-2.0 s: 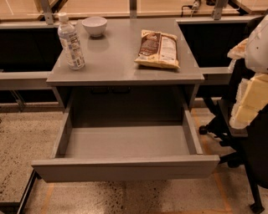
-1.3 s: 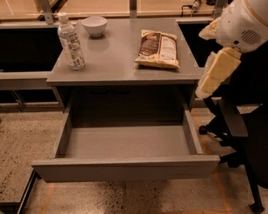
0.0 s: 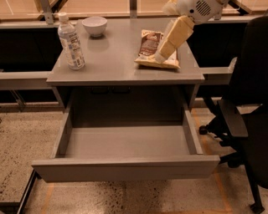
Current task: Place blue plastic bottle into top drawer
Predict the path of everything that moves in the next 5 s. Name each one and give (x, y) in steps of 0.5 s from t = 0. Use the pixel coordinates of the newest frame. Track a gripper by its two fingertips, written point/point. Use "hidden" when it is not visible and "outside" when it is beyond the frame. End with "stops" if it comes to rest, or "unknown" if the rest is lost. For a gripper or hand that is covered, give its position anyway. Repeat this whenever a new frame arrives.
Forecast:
clear plastic water bottle: (71, 43) (71, 43) (71, 43) (71, 43) (71, 43) (71, 43) (70, 42) (68, 40) (70, 36) (83, 29) (100, 23)
robot gripper: (158, 60)/(164, 9) (134, 58)/(143, 15) (110, 55)/(121, 20) (95, 52)/(107, 22) (89, 53)/(103, 24) (77, 56)/(93, 28) (64, 57)/(78, 31) (56, 55)/(68, 33) (60, 48)/(69, 35) (74, 42)/(83, 27) (88, 38)/(100, 20)

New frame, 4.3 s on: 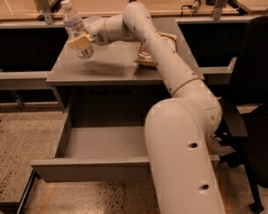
clear plastic water bottle: (78, 31) (94, 25) (101, 30) (102, 40) (100, 52) (100, 69) (103, 97) (102, 99) (100, 102) (100, 107) (100, 110)
robot gripper: (69, 44)/(77, 29) (83, 39)/(94, 22) (89, 45)/(101, 27) (90, 56)/(102, 38) (88, 68)/(101, 49) (87, 84)/(101, 66) (90, 109)/(103, 92) (88, 111)/(102, 94) (88, 115)/(100, 96) (90, 119)/(100, 100) (90, 122)/(100, 102)

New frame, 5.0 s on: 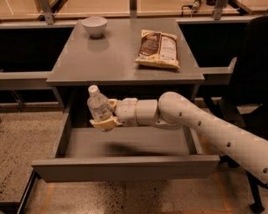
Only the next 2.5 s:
clear plastic water bottle: (100, 110) (100, 115) (98, 120) (94, 124) (89, 128) (85, 132)
robot gripper: (90, 122)/(100, 102) (90, 126)/(99, 107) (89, 132)/(97, 112) (84, 135)/(94, 116) (83, 145)/(95, 115) (82, 155)/(96, 112)

